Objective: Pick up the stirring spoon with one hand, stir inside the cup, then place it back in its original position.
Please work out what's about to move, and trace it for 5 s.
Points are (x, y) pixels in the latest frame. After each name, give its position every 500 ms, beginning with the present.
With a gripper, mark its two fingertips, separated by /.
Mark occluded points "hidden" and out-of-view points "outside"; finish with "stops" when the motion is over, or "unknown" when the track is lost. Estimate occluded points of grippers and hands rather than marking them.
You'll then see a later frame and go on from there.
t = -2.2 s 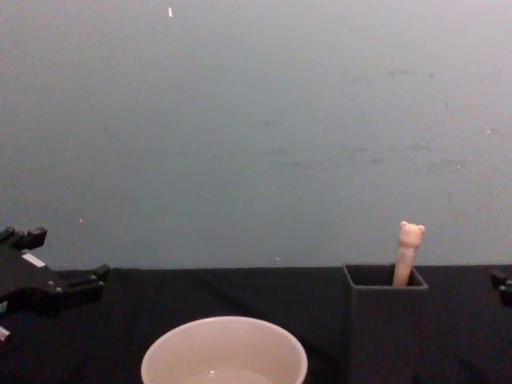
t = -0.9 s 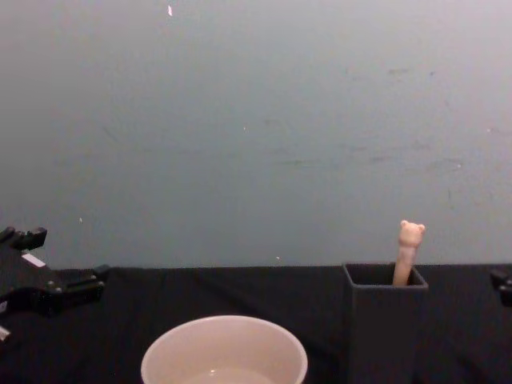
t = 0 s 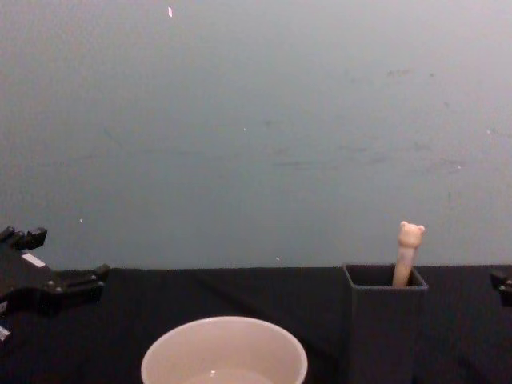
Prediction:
spoon with pink bear handle: (397, 299) (397, 299) (397, 299) (397, 299) (397, 299) (397, 299) (396, 299) (396, 299) (395, 299) (390, 251) (385, 202)
robot's right gripper: (500, 278)/outside (496, 270)/outside (466, 257)/(510, 241) (419, 266)/(459, 247) (378, 249)/(419, 231) (371, 252)/(412, 234) (374, 250)/(408, 235) (386, 245)/(400, 239) (389, 244)/(398, 240) (389, 202)/(398, 199) (412, 118)/(421, 116)

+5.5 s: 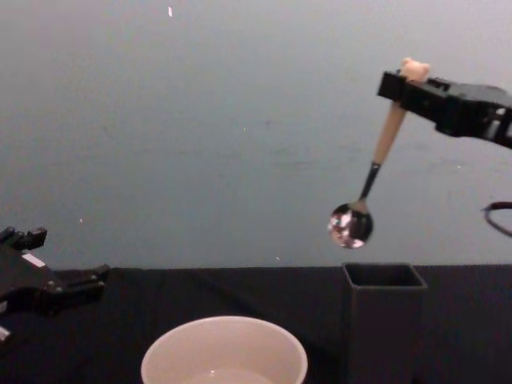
spoon with pink bear handle: (380, 154) (297, 185) (244, 235) (230, 270) (226, 300) (239, 300) (244, 315) (217, 326) (225, 307) (236, 313) (226, 322)
robot's right gripper: (388, 85)/(398, 83) (294, 118)/(304, 114) (233, 166)/(243, 160) (211, 223)/(222, 215) (208, 239)/(219, 231) (220, 238)/(231, 230) (231, 253)/(241, 243) (194, 268)/(205, 258) (203, 240)/(214, 232) (234, 245)/(244, 237) (205, 265)/(215, 254)

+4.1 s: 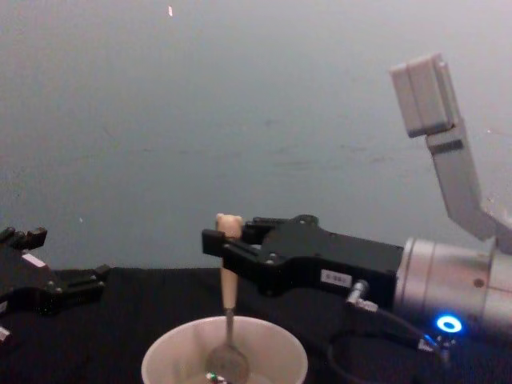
spoon with pink bear handle: (229, 302) (238, 316) (218, 323) (206, 310) (214, 310) (221, 323) (223, 330) (216, 314) (246, 307) (250, 322) (246, 317)
robot's right gripper: (212, 239)/(223, 231) (234, 249)/(244, 240) (198, 265)/(209, 255) (182, 242)/(194, 233) (214, 239)/(225, 231) (233, 248)/(243, 239) (197, 264)/(208, 254) (200, 245)/(211, 236) (235, 241)/(246, 233) (227, 265)/(237, 255) (186, 265)/(198, 255)

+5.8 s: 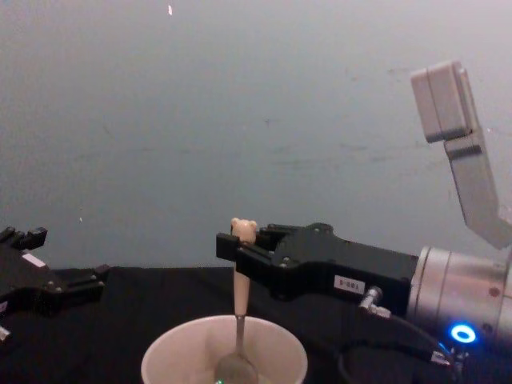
spoon with pink bear handle: (240, 308) (247, 285) (285, 209) (318, 204) (350, 217) (382, 230) (375, 274) (374, 292) (375, 297) (382, 300) (394, 300)
robot's right gripper: (225, 244)/(236, 236) (232, 220)/(242, 213) (273, 137)/(283, 132) (344, 87)/(354, 83) (388, 110)/(398, 105) (372, 167)/(381, 163) (364, 214)/(372, 210) (361, 233)/(370, 230) (360, 239)/(369, 235) (351, 240)/(373, 230) (344, 244)/(382, 227)

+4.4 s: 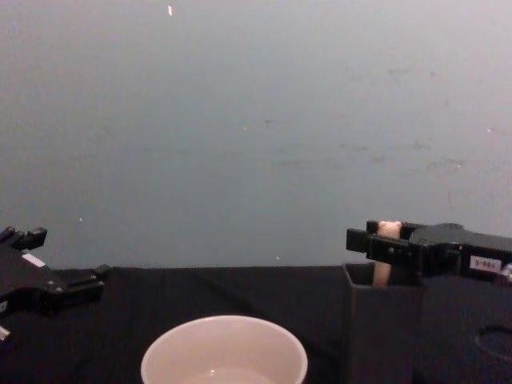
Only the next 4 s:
spoon with pink bear handle: (379, 300) (394, 300) stops
robot's right gripper: (354, 239)/(371, 231) (345, 243)/(380, 227) (347, 224)/(386, 209) (428, 138)/(482, 130) (431, 251)/(488, 242) (429, 263)/(486, 255) stops

